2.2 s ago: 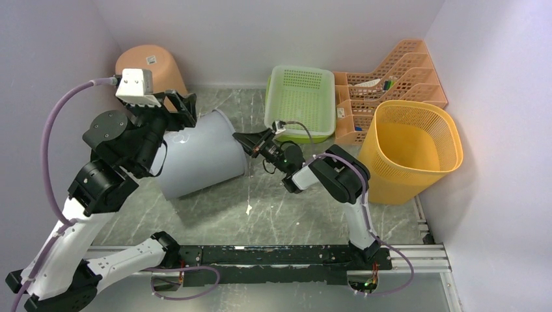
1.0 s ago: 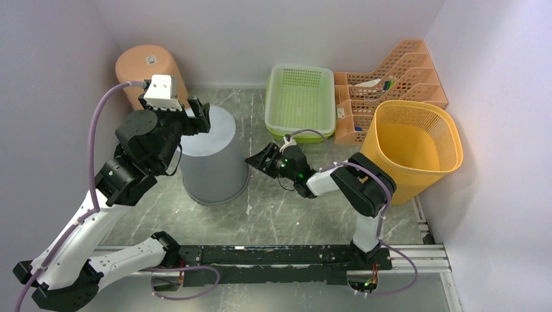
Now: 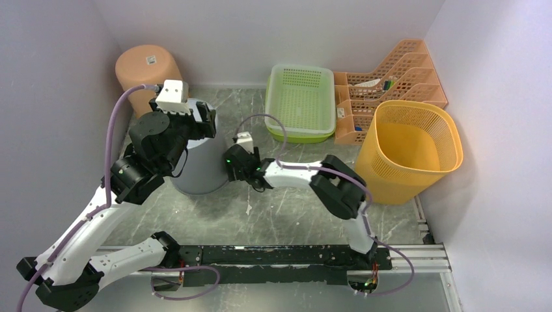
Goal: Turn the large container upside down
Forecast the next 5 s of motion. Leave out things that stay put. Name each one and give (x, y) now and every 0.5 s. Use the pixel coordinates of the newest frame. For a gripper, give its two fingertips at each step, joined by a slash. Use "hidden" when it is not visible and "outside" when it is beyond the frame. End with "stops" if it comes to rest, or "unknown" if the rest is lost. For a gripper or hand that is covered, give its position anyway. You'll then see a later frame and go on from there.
grey bucket: (195, 147) (164, 139) (145, 133) (139, 132) (138, 132) (138, 132) (136, 132) (125, 131) stops
robot's left gripper: (186, 107)/(214, 110) (189, 110)/(216, 113) (191, 114)/(218, 117) (191, 115)/(218, 118) (199, 121)/(224, 123) (202, 138)/(224, 135) (179, 138)/(199, 130) (169, 134)/(188, 125) (184, 112)/(206, 107) (191, 111)/(215, 110) (190, 109)/(214, 109)
robot's right gripper: (232, 172)/(249, 168) (197, 163)/(212, 156) (175, 167)/(187, 158) (170, 171)/(180, 161) (205, 157)/(221, 148) (254, 125)/(277, 121) (317, 111)/(341, 115) (362, 116)/(389, 128) (370, 125)/(395, 136) (367, 130)/(388, 137) (372, 133)/(375, 134)

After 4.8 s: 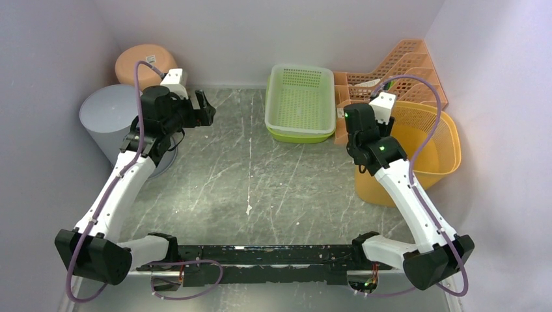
yellow mesh bin: (406, 153) (408, 165) (370, 141) (315, 138) (241, 137) (220, 144) (219, 152) (235, 154) (235, 155) (210, 158) (207, 157)
robot's left gripper: (191, 110)/(214, 110) (187, 105)/(212, 106) (174, 89)/(202, 91) (150, 96)/(181, 96) (140, 99)/(172, 98) (135, 99)/(169, 98) (140, 103)/(172, 103) (143, 102)/(175, 101) (141, 97)/(174, 96) (139, 90)/(172, 89) (137, 88)/(170, 87)
robot's right gripper: (370, 133)/(382, 137) (375, 134)/(377, 134) (357, 111)/(359, 111) (285, 123)/(286, 123) (242, 112)/(243, 112) (244, 124)/(245, 124) (249, 137)/(249, 137) (283, 147)/(283, 148) (275, 142)/(275, 143) (240, 132)/(240, 133) (253, 141)/(252, 142)

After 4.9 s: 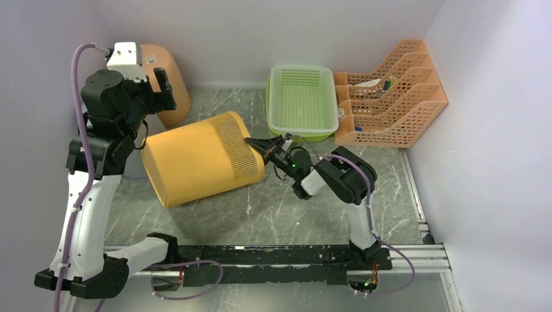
yellow mesh bin: (204, 159) (231, 142) (235, 160) (239, 166) (248, 166) (253, 167) (253, 167) (253, 167) (253, 167) (247, 164) (221, 148)
robot's left gripper: (136, 87)/(170, 86) (141, 92)/(173, 91) (142, 96)/(174, 95) (144, 98)/(176, 98) (154, 100)/(184, 100) (161, 99)/(190, 99) (161, 97)/(190, 98) (163, 95)/(193, 96) (170, 92)/(198, 93) (172, 89)/(200, 91) (167, 62)/(197, 67)
robot's right gripper: (245, 141)/(244, 143) (277, 151)/(276, 153) (275, 162)/(274, 168) (281, 161)/(280, 169) (296, 163)/(296, 171) (302, 159)/(302, 166) (310, 93)/(313, 96) (299, 150)/(311, 151) (313, 182)/(326, 183) (292, 196)/(305, 194) (255, 184)/(268, 180)

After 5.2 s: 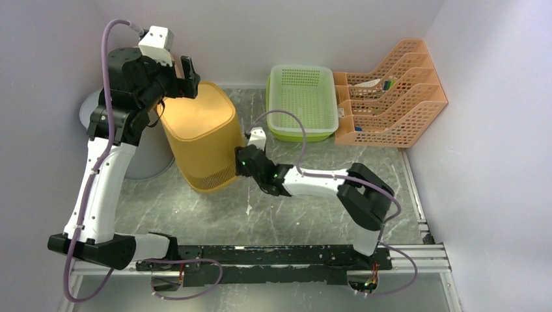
yellow mesh bin: (202, 136) (204, 122) (204, 122) (206, 119) (208, 100) (208, 82) stops
robot's left gripper: (170, 71)/(200, 77) (172, 80)/(201, 86) (174, 79)/(202, 83) (174, 85)/(202, 90) (170, 87)/(199, 92) (176, 92)/(203, 97) (178, 92)/(205, 97) (184, 100)/(209, 104) (184, 102)/(210, 106) stops
robot's right gripper: (237, 162)/(250, 159) (240, 139)/(254, 138) (224, 168)/(237, 163) (213, 168)/(226, 166) (222, 136)/(234, 138) (223, 116)/(235, 116) (244, 113)/(258, 112) (269, 98)/(285, 97) (268, 114)/(282, 111) (275, 114)/(286, 113) (278, 115)/(280, 114)

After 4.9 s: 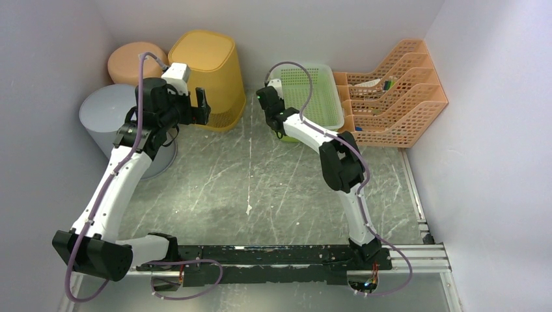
white perforated basket: (308, 97) (305, 90) (279, 108) (234, 156) (202, 151) (205, 171) (212, 183) (216, 189) stops
robot's left gripper: (185, 105)/(210, 109) (178, 94)/(205, 97) (159, 74)/(190, 75) (153, 74)/(184, 74) (151, 74)/(183, 75) (151, 76)/(183, 76) (157, 83)/(187, 84) (159, 85)/(189, 86) (162, 87)/(191, 88) (165, 92)/(194, 93) (168, 96)/(196, 98)
robot's right gripper: (277, 114)/(279, 114) (295, 88)/(298, 88) (278, 111)/(281, 110) (240, 158)/(242, 157) (226, 156)/(227, 156) (234, 173)/(235, 174) (248, 179)/(250, 181) (245, 173)/(253, 174) (254, 148)/(272, 145) (266, 129)/(283, 125) (271, 134)/(281, 131)

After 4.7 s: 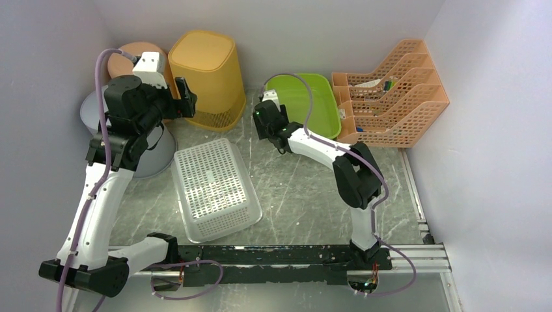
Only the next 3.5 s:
green plastic tub: (303, 110) (303, 110) (297, 105) (270, 99) (266, 107) (274, 119) (278, 126) (279, 128)
robot's right gripper: (265, 129)/(280, 125) (274, 135)/(279, 134) (273, 123)/(275, 123) (263, 111)/(264, 112) (278, 111)/(277, 113) (299, 140)/(299, 143) (309, 139)/(312, 143) (315, 148)/(332, 155)

